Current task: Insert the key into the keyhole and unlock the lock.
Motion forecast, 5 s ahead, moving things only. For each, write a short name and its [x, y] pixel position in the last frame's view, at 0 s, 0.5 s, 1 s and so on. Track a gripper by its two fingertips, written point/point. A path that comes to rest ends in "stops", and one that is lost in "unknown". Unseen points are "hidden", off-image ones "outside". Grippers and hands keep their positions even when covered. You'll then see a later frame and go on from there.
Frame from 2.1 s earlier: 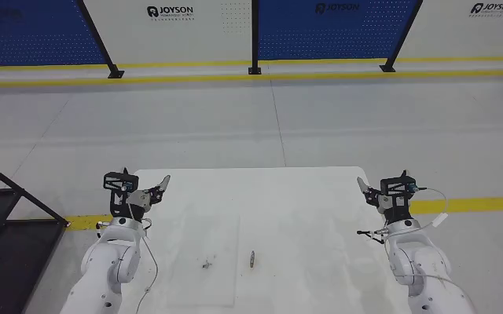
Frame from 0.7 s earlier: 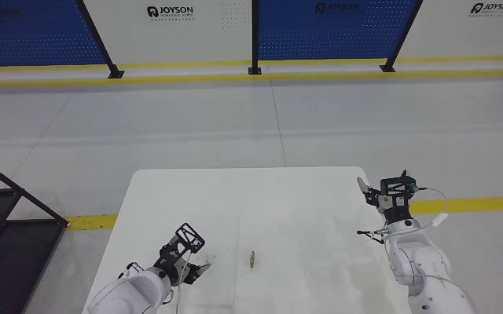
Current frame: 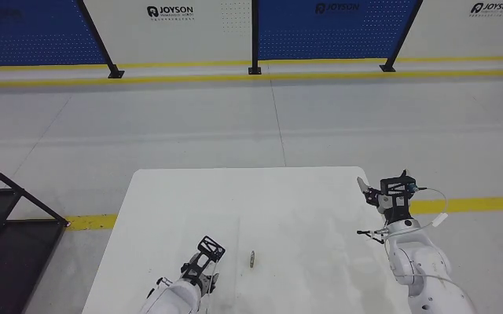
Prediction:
small silver key: hidden hidden hidden hidden hidden [207, 262] [207, 258] [208, 257] [206, 254] [197, 249] [189, 245]
robot's left gripper: [193, 257]/[221, 279] [200, 257]/[218, 268] [204, 259]/[215, 266] [207, 261]/[207, 261] [210, 258]/[210, 258] [209, 258]/[209, 258] [209, 256]/[209, 257] [209, 256]/[209, 257] [208, 248]/[209, 248] [186, 244]/[187, 244] [191, 242]/[191, 243]
robot's right gripper: [353, 178]/[404, 172] [353, 178]/[404, 172] [353, 178]/[404, 172] [353, 178]/[404, 172] [353, 178]/[404, 172] [353, 178]/[404, 172] [353, 178]/[404, 172] [353, 178]/[404, 172] [337, 185]/[384, 173] [277, 235]/[313, 203] [255, 264]/[288, 226]

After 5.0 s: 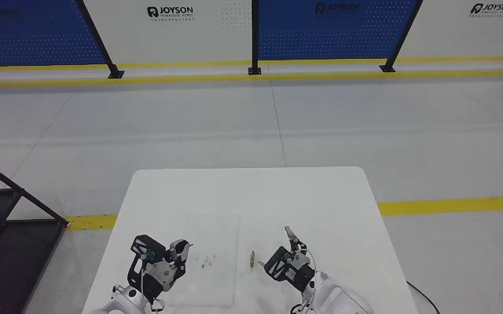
small silver key: [189, 245] [189, 244] [189, 243] [189, 243] [189, 243] [189, 243] [198, 242] [217, 245] [226, 245] [230, 244] [235, 241]
brass padlock: [252, 259] [252, 259] [252, 259] [252, 259] hidden hidden [259, 242] [261, 243] [261, 242] [262, 237] [258, 237]
robot's left gripper: [191, 242]/[191, 243] [191, 240]/[191, 241] [191, 240]/[191, 240] [191, 240]/[191, 240] [191, 240]/[191, 240] [191, 240]/[191, 240] [198, 238]/[198, 238] [224, 242]/[224, 243] [224, 242]/[225, 242] [225, 240]/[226, 240] [234, 237]/[234, 237]
robot's right gripper: [255, 264]/[288, 226] [236, 281]/[268, 240] [235, 278]/[270, 247] [239, 267]/[256, 252] [239, 258]/[248, 251] [242, 251]/[243, 251] [254, 236]/[255, 236] [253, 242]/[253, 241] [252, 238]/[253, 237] [260, 226]/[260, 225] [252, 228]/[252, 227]

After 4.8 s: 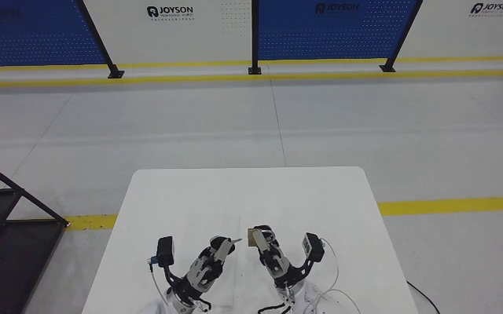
small silver key: [234, 242] [237, 240] [238, 240] [239, 241] [238, 241] [238, 240] [238, 239] [239, 237] [240, 236] [242, 236] [244, 237]
robot's left gripper: [231, 238]/[231, 239] [236, 237]/[236, 237] [236, 237]/[236, 237] [237, 238]/[237, 239] [236, 238]/[236, 238] [235, 237]/[235, 237] [236, 231]/[236, 232] [236, 233]/[236, 233] stops

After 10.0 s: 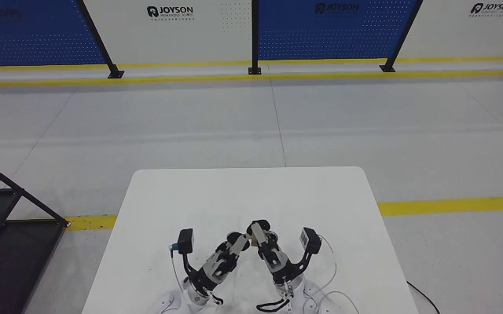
small silver key: [251, 237] [251, 236] [246, 232] [240, 229] [240, 229] [242, 230] [243, 232] [245, 234] [246, 237] [244, 240] [240, 242]
brass padlock: [263, 238] [263, 236] [258, 233] [251, 230] [252, 231] [253, 230] [254, 231] [256, 231] [257, 235] [255, 237] [251, 239]
robot's left gripper: [246, 235]/[247, 236] [248, 234]/[248, 235] [242, 230]/[242, 231] [234, 227]/[234, 227] [235, 227]/[235, 227] [231, 225]/[234, 238] [221, 236]/[226, 268] [226, 234]/[231, 270] [231, 233]/[232, 253] [237, 239]/[238, 249] [239, 244]/[239, 246]
robot's right gripper: [251, 222]/[251, 222] [250, 224]/[250, 219] [254, 229]/[253, 216] [249, 228]/[249, 219] [248, 224]/[248, 223] [249, 224]/[249, 224] [251, 225]/[251, 225] [251, 225]/[251, 224] [254, 229]/[254, 228] [249, 232]/[248, 232] [246, 234]/[246, 234]

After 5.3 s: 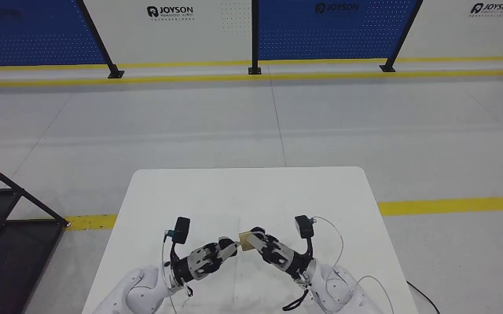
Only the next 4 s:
small silver key: [239, 243] [240, 242] [240, 241] [240, 240] [235, 246] [229, 253] [221, 260] [216, 264] [215, 263]
brass padlock: [250, 240] [251, 239] [251, 239] [251, 239] [245, 243] [237, 248] [228, 254] [221, 258] [222, 257]
robot's left gripper: [238, 245]/[238, 245] [239, 242]/[239, 243] [239, 240]/[239, 240] [239, 241]/[239, 241] [239, 243]/[239, 243] [212, 224]/[233, 260] [179, 224]/[204, 260] stops
robot's right gripper: [244, 235]/[244, 235] [243, 236]/[243, 235] [244, 235]/[244, 235] [244, 234]/[245, 233] [244, 234]/[244, 233] [244, 232]/[245, 231] [215, 256]/[215, 256] [202, 267]/[222, 251] [209, 255]/[240, 230]

